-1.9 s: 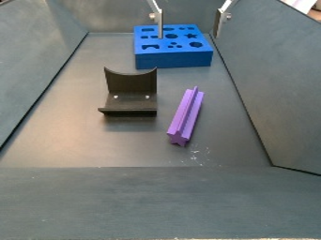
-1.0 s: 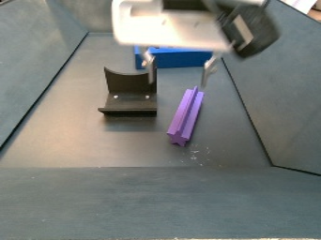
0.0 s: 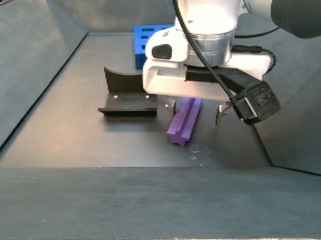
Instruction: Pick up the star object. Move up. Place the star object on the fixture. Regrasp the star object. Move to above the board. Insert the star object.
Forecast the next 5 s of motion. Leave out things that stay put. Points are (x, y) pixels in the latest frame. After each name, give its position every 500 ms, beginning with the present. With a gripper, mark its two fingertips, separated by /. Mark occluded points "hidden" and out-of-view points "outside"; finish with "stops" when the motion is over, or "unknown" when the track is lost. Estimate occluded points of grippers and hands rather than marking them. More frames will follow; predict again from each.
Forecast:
purple star-shaped peg: (186, 116) (188, 116) (190, 116) (192, 109) (194, 91) (197, 69) (201, 45) (180, 28) (159, 16) (142, 16) (126, 20)
gripper: (176, 117)/(214, 122) (185, 119)/(202, 121) (184, 118)/(202, 120) (181, 113)/(199, 115) (184, 96)/(202, 98) (185, 73)/(206, 75) (189, 47)/(212, 49) (168, 30)/(189, 32) (146, 21)/(167, 22) (131, 17)/(151, 19) (117, 24)/(136, 26)

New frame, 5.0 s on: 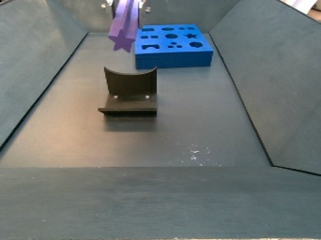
purple star-shaped peg: (126, 20) (127, 18) (129, 22) (130, 47) (130, 69) (129, 75) stops
gripper: (117, 24)/(136, 26) (119, 22)/(138, 23) (119, 21)/(138, 22) (121, 52)/(139, 51) (121, 77)/(137, 77) (114, 79)/(144, 79) (107, 61)/(145, 61) (102, 35)/(144, 34) outside outside outside

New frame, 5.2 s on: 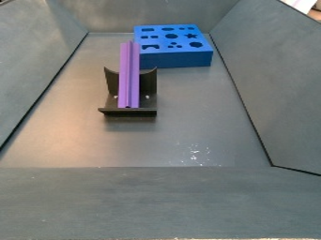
purple star-shaped peg: (129, 75) (129, 75) (129, 75) (129, 75) (129, 75) (129, 75) (130, 74) (111, 50) (91, 24) (85, 2) (123, 0)
gripper: outside outside outside outside (108, 14)/(149, 10) (111, 43)/(148, 40) (122, 59)/(138, 58) (100, 32)/(118, 32) outside outside outside

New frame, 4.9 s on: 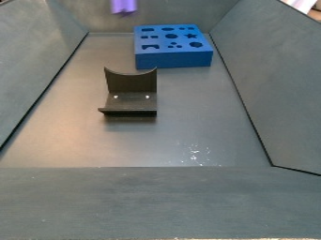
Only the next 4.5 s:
purple star-shaped peg: (123, 0) hidden hidden (176, 0) (182, 0) (192, 2) (194, 7) (195, 10) (194, 10) (192, 10)

